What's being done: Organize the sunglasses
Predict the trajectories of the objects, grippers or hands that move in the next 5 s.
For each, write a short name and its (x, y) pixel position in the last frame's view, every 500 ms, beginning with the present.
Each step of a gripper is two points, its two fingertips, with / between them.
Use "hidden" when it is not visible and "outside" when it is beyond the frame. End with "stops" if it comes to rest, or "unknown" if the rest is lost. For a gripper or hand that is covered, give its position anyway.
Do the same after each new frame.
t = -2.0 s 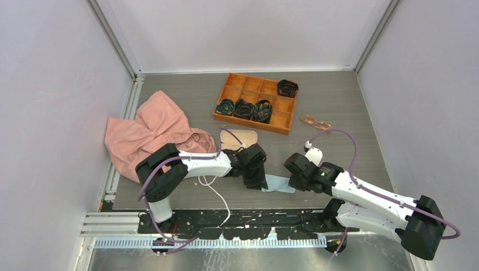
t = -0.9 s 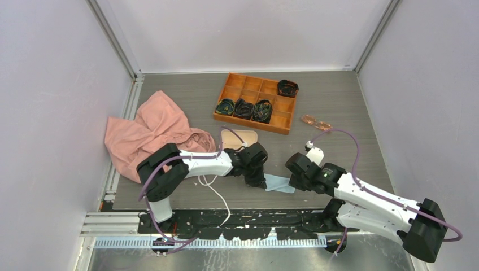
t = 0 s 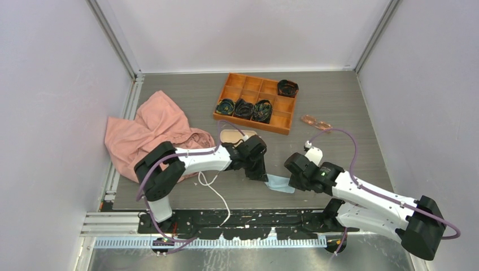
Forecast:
robot's left gripper: (266, 180)/(268, 180) (267, 182)/(268, 182) (267, 181)/(268, 181) (268, 171)/(268, 171) (268, 170)/(269, 170) (267, 175)/(267, 175) (270, 171)/(270, 171) (269, 174)/(269, 174) (267, 182)/(267, 182) (265, 182)/(266, 182) (260, 175)/(266, 175)

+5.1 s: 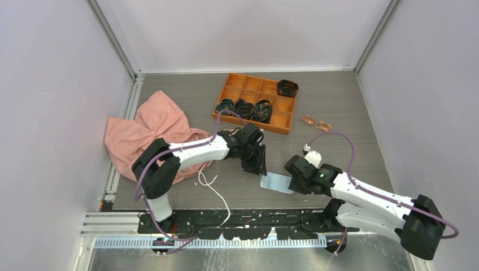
robot's left gripper: (260, 175)/(266, 175) (262, 179)/(266, 180) (260, 181)/(264, 180) (266, 181)/(270, 180) (266, 183)/(270, 182) (268, 179)/(272, 179) (264, 179)/(268, 179) (254, 180)/(259, 181) (260, 179)/(264, 179) (259, 169)/(270, 171) (256, 180)/(268, 181)

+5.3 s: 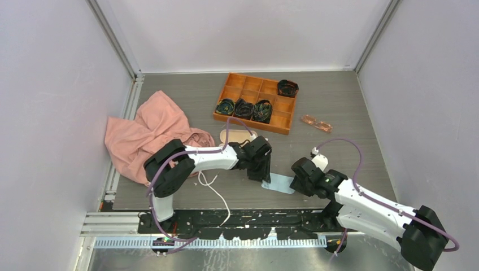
light blue cleaning cloth: (278, 183) (278, 181) (276, 178) (265, 165) (241, 143) (238, 141) (238, 145) (237, 149) stops
robot's left gripper: (264, 181)/(270, 181) (268, 182)/(269, 182) (268, 180)/(268, 180) (254, 161)/(254, 161) (232, 140)/(232, 140) (227, 141)/(227, 141) (227, 147)/(227, 147) (225, 151)/(225, 151) (224, 151)/(224, 151) (220, 149)/(225, 149) (213, 151)/(220, 150)
robot's right gripper: (291, 185)/(298, 188) (290, 184)/(291, 185) (290, 180)/(290, 180) (275, 162)/(275, 162) (251, 142)/(251, 142) (250, 140)/(250, 140) (251, 146)/(251, 146) (250, 152)/(250, 152) stops

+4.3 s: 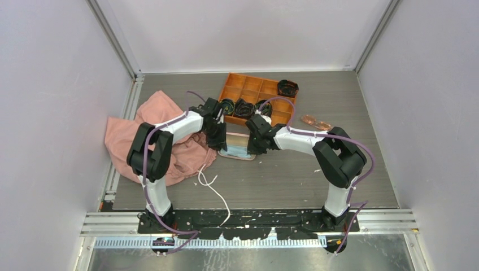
amber sunglasses: (317, 124) (317, 124) (317, 124) (317, 124) (317, 124) (317, 124) (317, 124) (315, 125) (313, 127) (311, 129) (311, 143)
robot's left gripper: (221, 150)/(226, 149) (213, 147)/(220, 146) (214, 153)/(221, 152) (214, 153)/(221, 152) (214, 153)/(222, 152) (217, 160)/(225, 158) (215, 160)/(223, 160) (215, 161)/(223, 160) (215, 162)/(222, 161) (214, 163)/(222, 162) (216, 153)/(224, 151)
robot's right gripper: (250, 152)/(250, 152) (251, 152)/(251, 152) (252, 151)/(256, 152) (255, 143)/(261, 144) (300, 133)/(311, 139) (318, 118)/(322, 131) (317, 117)/(316, 130) (320, 121)/(319, 132) (317, 121)/(317, 129) (310, 126)/(314, 133) (307, 144)/(317, 152)

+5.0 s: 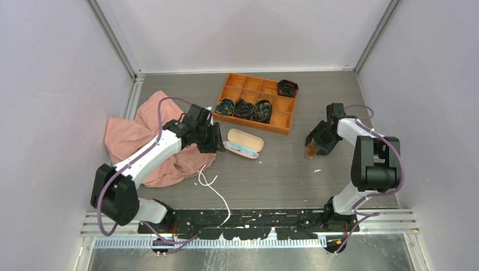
light blue cleaning cloth: (241, 149) (241, 149) (241, 150) (245, 147) (246, 144) (246, 144) (246, 144) (246, 144) (247, 143) (248, 138) (249, 135)
amber sunglasses: (311, 144) (312, 144) (312, 144) (312, 144) (312, 144) (313, 144) (312, 143) (305, 142) (289, 142) (277, 143) (273, 144)
robot's left gripper: (216, 151)/(224, 150) (217, 146)/(224, 144) (220, 149)/(226, 147) (230, 160)/(237, 158) (237, 160)/(244, 159) (234, 154)/(242, 153) (227, 154)/(235, 153) (219, 152)/(230, 148) (222, 156)/(231, 153) (228, 152)/(237, 148) (230, 151)/(240, 146)
robot's right gripper: (307, 145)/(317, 153) (309, 139)/(323, 151) (309, 142)/(322, 152) (309, 139)/(322, 146) (309, 140)/(320, 145) (310, 144)/(318, 146) (310, 142)/(316, 144) (306, 142)/(312, 144) (284, 140)/(289, 141) (268, 142)/(274, 142) (268, 143)/(274, 143)

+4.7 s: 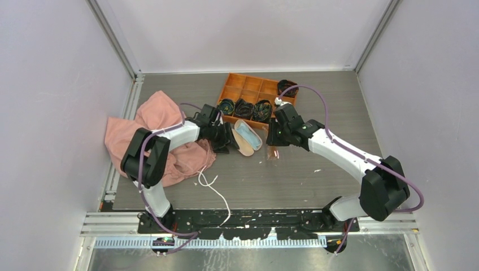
light blue cleaning cloth: (249, 135) (249, 134) (249, 134) (249, 134) (252, 140) (253, 149) (252, 156) (249, 161) stops
pink glasses case: (245, 138) (245, 137) (245, 136) (245, 137) (247, 141) (248, 149) (247, 155) (245, 160) stops
amber sunglasses: (272, 144) (273, 144) (274, 144) (274, 146) (272, 148) (262, 152) (254, 157) (251, 161) stops
robot's left gripper: (230, 152)/(238, 147) (229, 151)/(240, 143) (236, 147)/(244, 138) (239, 146)/(242, 143) (239, 148)/(242, 145) (239, 149)/(243, 148) (235, 156)/(240, 155) stops
robot's right gripper: (268, 142)/(274, 142) (268, 143)/(274, 143) (269, 143)/(275, 143) (269, 144)/(275, 144) (269, 145)/(275, 145) (255, 152)/(261, 152) (250, 152)/(256, 152) (246, 157)/(252, 157) (246, 160)/(252, 160) stops

